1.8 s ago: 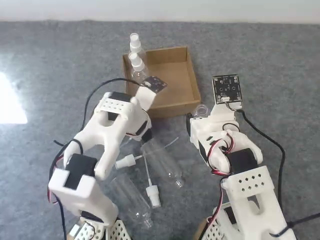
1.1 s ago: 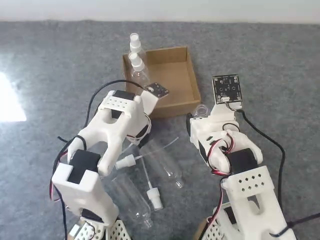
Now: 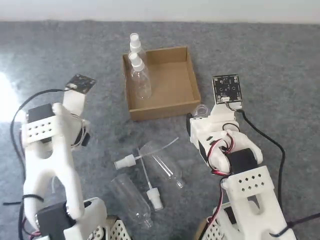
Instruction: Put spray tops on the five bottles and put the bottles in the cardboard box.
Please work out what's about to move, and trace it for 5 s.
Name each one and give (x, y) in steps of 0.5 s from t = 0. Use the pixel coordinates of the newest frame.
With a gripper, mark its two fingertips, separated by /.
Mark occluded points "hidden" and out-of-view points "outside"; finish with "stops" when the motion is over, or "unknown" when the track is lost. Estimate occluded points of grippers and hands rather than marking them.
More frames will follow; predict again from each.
clear plastic bottle: (201, 118) (201, 118) (201, 118) (201, 118) (201, 118) (201, 118) (201, 118) (201, 118) (200, 119) (198, 121) (193, 125)
white spray top with tube: (64, 158) (62, 164) (63, 163) (62, 164) (62, 163) (64, 150) (69, 143) (77, 138) (84, 134) (87, 129) (90, 120)
left gripper: (77, 143)/(85, 146) (62, 153)/(84, 157) (60, 151)/(86, 152) (62, 153)/(80, 155) (64, 153)/(76, 155) (64, 142)/(75, 145) (68, 131)/(79, 133) (75, 119)/(86, 120) (80, 108)/(91, 108) (81, 100)/(93, 100) (81, 92)/(94, 90)
right gripper: (189, 113)/(213, 113) (189, 113)/(213, 113) (189, 113)/(213, 113) (189, 113)/(213, 113) (189, 113)/(213, 113) (189, 113)/(213, 113) (189, 113)/(213, 113) (189, 113)/(213, 113) (188, 114)/(212, 113) (184, 118)/(209, 115) (179, 123)/(204, 117)

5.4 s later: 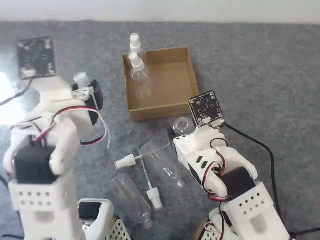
clear plastic bottle: (183, 128) (179, 134) (176, 135) (174, 135) (174, 135) (174, 135) (174, 135) (175, 135) (180, 131) (182, 129) (184, 128)
white spray top with tube: (93, 103) (100, 95) (115, 93) (130, 93) (143, 99) (154, 107) (164, 115) (169, 120) (174, 125) (179, 126) (183, 126)
left gripper: (77, 84)/(95, 80) (79, 79)/(98, 72) (94, 78)/(116, 71) (108, 77)/(131, 72) (123, 82)/(146, 80) (137, 91)/(159, 90) (152, 99)/(172, 100) (158, 106)/(177, 109) (168, 115)/(186, 121) (173, 116)/(190, 128) (177, 115)/(193, 133)
right gripper: (170, 128)/(194, 119) (166, 134)/(190, 124) (163, 138)/(186, 124) (161, 139)/(182, 123) (160, 139)/(180, 122) (160, 139)/(180, 121) (160, 139)/(180, 121) (161, 138)/(181, 120) (166, 133)/(185, 118) (169, 131)/(189, 117) (171, 129)/(191, 116)

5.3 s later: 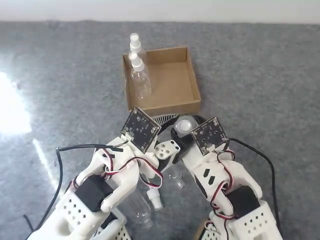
clear plastic bottle: (186, 127) (186, 127) (186, 125) (186, 125) (186, 125) (186, 125) (186, 125) (186, 125) (186, 125) (188, 121) (187, 113)
white spray top with tube: (185, 125) (185, 126) (185, 124) (185, 124) (185, 124) (185, 124) (185, 124) (185, 124) (185, 124) (188, 122) (187, 114)
left gripper: (179, 115)/(195, 136) (175, 116)/(196, 140) (174, 116)/(197, 140) (171, 112)/(195, 134) (168, 109)/(194, 129) (165, 106)/(193, 124) (121, 101)/(151, 107) (85, 99)/(115, 94) (79, 106)/(105, 97) (71, 108)/(96, 97) (66, 108)/(90, 96)
right gripper: (173, 128)/(193, 116) (173, 127)/(194, 115) (172, 124)/(194, 112) (172, 124)/(194, 112) (172, 124)/(194, 112) (171, 124)/(194, 112) (171, 124)/(194, 112) (171, 124)/(194, 112) (171, 124)/(194, 112) (174, 121)/(197, 108) (172, 113)/(196, 100)

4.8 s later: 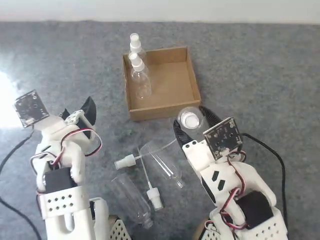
clear plastic bottle: (190, 119) (181, 104) (173, 89) (164, 74) (173, 56) (178, 55) (179, 56) (181, 57) stops
white spray top with tube: (190, 120) (181, 104) (172, 88) (162, 72) (173, 51) (178, 47) (181, 47) (183, 48) (184, 48) (184, 46) (185, 44)
right gripper: (175, 119)/(200, 106) (167, 104)/(191, 91) (159, 89)/(182, 76) (150, 73)/(174, 61) (161, 51)/(183, 47) (167, 44)/(190, 44) (169, 45)/(191, 45) (171, 46)/(193, 47) (172, 47)/(193, 47) stops

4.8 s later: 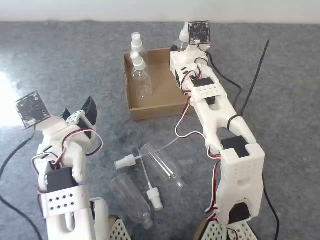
clear plastic bottle: (182, 55) (182, 57) (183, 59) (183, 60) (182, 61) (182, 61) hidden (182, 61) stops
left gripper: (66, 108)/(90, 96) (66, 108)/(90, 96) (66, 108)/(90, 96) (66, 108)/(90, 96) (63, 108)/(87, 96) (56, 109)/(80, 95) (52, 109)/(75, 94) stops
right gripper: (174, 46)/(194, 47) (174, 52)/(194, 51) (174, 58)/(195, 57) (173, 62)/(196, 60) (171, 66)/(197, 62) (168, 74)/(194, 69) (160, 93)/(186, 83) (147, 126)/(170, 112) (142, 163)/(162, 145) (143, 167)/(162, 149) (147, 163)/(165, 149)

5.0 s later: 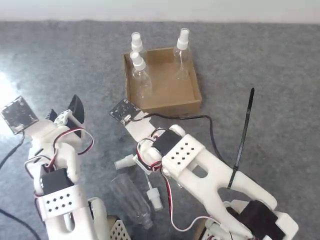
clear plastic bottle: (162, 164) (164, 163) (165, 162) (167, 161) (168, 156) (185, 140) (208, 135) (217, 136) (220, 136) stops
right gripper: (147, 163)/(165, 149) (150, 161)/(167, 149) (152, 160)/(170, 149) (154, 159)/(172, 149) (159, 147)/(178, 148) (185, 128)/(198, 141) (211, 123)/(220, 141) (218, 124)/(227, 141) (221, 125)/(230, 142) (219, 125)/(229, 143) (214, 124)/(226, 142)

